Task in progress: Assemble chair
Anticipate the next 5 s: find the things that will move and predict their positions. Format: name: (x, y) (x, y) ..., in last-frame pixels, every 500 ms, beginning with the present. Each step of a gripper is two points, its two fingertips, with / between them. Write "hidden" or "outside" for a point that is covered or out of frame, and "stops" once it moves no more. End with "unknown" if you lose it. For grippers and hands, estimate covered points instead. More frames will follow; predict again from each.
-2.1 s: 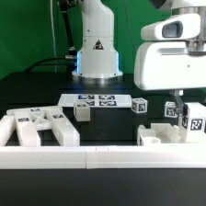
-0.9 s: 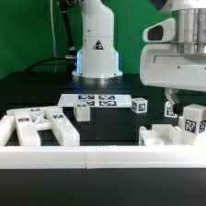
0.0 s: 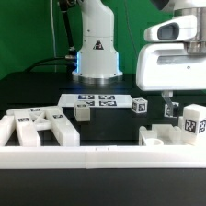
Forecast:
gripper: (178, 115)/outside (178, 117)/outside (186, 117)/(201, 115) (185, 116)/(203, 116) (185, 115)/(203, 117) (187, 114)/(201, 118) (180, 113)/outside (176, 114)/outside (175, 116)/outside (175, 118)/outside (184, 117)/(200, 116)

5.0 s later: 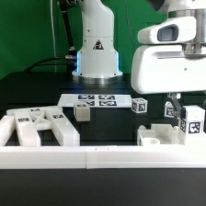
white chair leg with tags: (192, 127) (192, 127) (193, 127) (194, 127) (194, 127) (194, 127) (193, 127) (193, 127) (188, 127) (183, 127) (182, 127)
white chair seat: (168, 139) (169, 139) (170, 139) (170, 139) (170, 139) (170, 139) (169, 139) (168, 138) (165, 137) (162, 137) (162, 137)
gripper: (184, 117)/(200, 116) (185, 116)/(203, 117) (187, 115)/(202, 119) (179, 114)/outside (178, 113)/outside (179, 115)/outside (181, 116)/outside (186, 116)/(202, 115) (180, 115)/(198, 116) (169, 111)/(198, 114) (157, 89)/(195, 91)

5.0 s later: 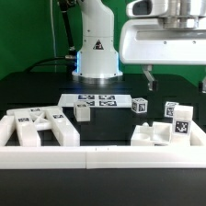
gripper: (157, 89)/(195, 91) (148, 88)/(185, 90) (141, 85)/(177, 85) (111, 83)/(144, 82) (91, 84)/(121, 83) (85, 86)/(115, 85) (70, 94)/(97, 92) (72, 96)/(99, 93) (64, 97)/(92, 93) (63, 99)/(91, 95) (63, 100)/(91, 97)

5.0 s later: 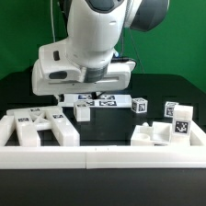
white chair leg with tags: (82, 111) (82, 111) (82, 111) (82, 111) (82, 111) (86, 108) (91, 106) (98, 95) (101, 97) (103, 94) (106, 92)
gripper: (63, 100)/(91, 97) (65, 99)/(93, 97) (69, 102)/(97, 99) (67, 109)/(95, 106) (68, 112)/(95, 109) (76, 112)/(88, 110) (81, 108)/(94, 107) (90, 96)/(102, 95) (94, 93)/(107, 92) (94, 92)/(107, 92) (99, 86)/(113, 86)

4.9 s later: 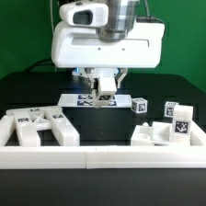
white chair leg with tags: (104, 92) (114, 93) (123, 94) (128, 94) (140, 100) (141, 101) (142, 102) (148, 106) (145, 107) (145, 111) (146, 115)
gripper: (96, 89)/(110, 89) (99, 88)/(114, 89) (111, 88)/(127, 88) (120, 86)/(136, 87) (130, 94)/(147, 94) (133, 92)/(150, 92) (135, 94)/(152, 94) (139, 97)/(155, 98) (136, 99)/(153, 99) (136, 102)/(152, 102) (137, 106)/(153, 105)

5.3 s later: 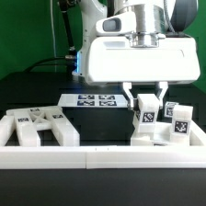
white chair leg with tags: (181, 127) (182, 126) (183, 126) (184, 126) stops
gripper: (137, 109)/(153, 109) (139, 112)/(155, 112) (139, 112)/(155, 112) (133, 113)/(160, 113) (125, 111)/(160, 112) (125, 100)/(162, 101) (124, 104)/(161, 104) (130, 108)/(165, 103) (127, 109)/(163, 103) (133, 109)/(156, 105) (138, 108)/(155, 106)

